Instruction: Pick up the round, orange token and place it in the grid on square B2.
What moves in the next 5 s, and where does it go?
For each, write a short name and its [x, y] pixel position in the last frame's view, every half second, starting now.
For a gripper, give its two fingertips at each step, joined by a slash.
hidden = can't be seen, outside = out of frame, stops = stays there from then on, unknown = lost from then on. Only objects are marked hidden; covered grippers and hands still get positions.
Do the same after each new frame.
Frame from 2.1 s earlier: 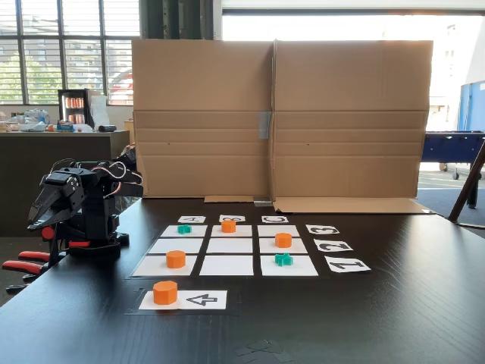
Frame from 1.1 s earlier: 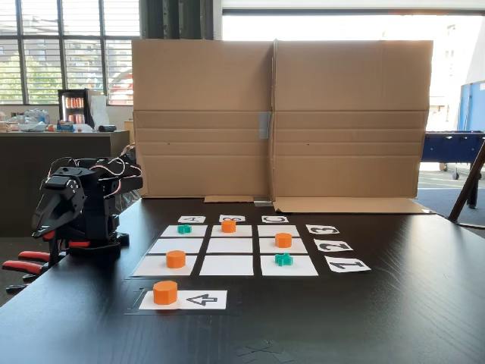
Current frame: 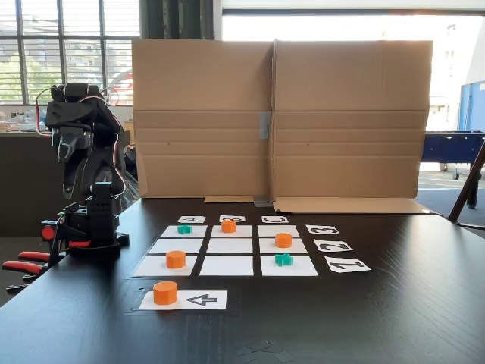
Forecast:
round orange token: [165, 293] [165, 293] [165, 293] [165, 293] [165, 293] [165, 293] [165, 293] [166, 294] [167, 289] [165, 240] [197, 214]
black robot gripper: [67, 198]/[61, 162] [90, 215]/[99, 171] [107, 239]/[145, 213] [129, 264]/[174, 248] [147, 285]/[196, 275] [152, 294]/[202, 288] [154, 297]/[192, 297] [157, 298]/[175, 304] [157, 293]/[175, 299] [153, 246]/[173, 246] [186, 221]/[206, 216]

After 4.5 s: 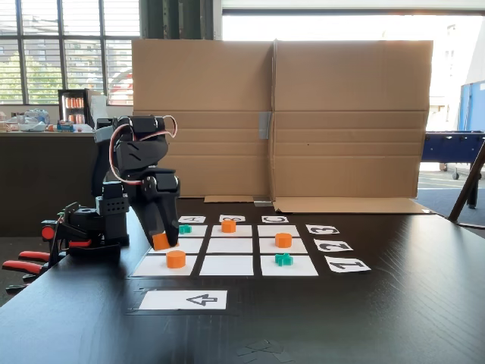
round orange token: [165, 240] [197, 214] [229, 187] [234, 205] [232, 234] [226, 240] stops
black robot gripper: [153, 246]/[173, 246] [186, 221]/[206, 216] [220, 195]/[239, 187] [225, 213]/[244, 207] [223, 240]/[242, 239] [216, 246]/[246, 244] [221, 232]/[268, 202] [145, 200]/[166, 183] [78, 182]/[78, 175] [43, 216]/[45, 210] [29, 230]/[32, 224]

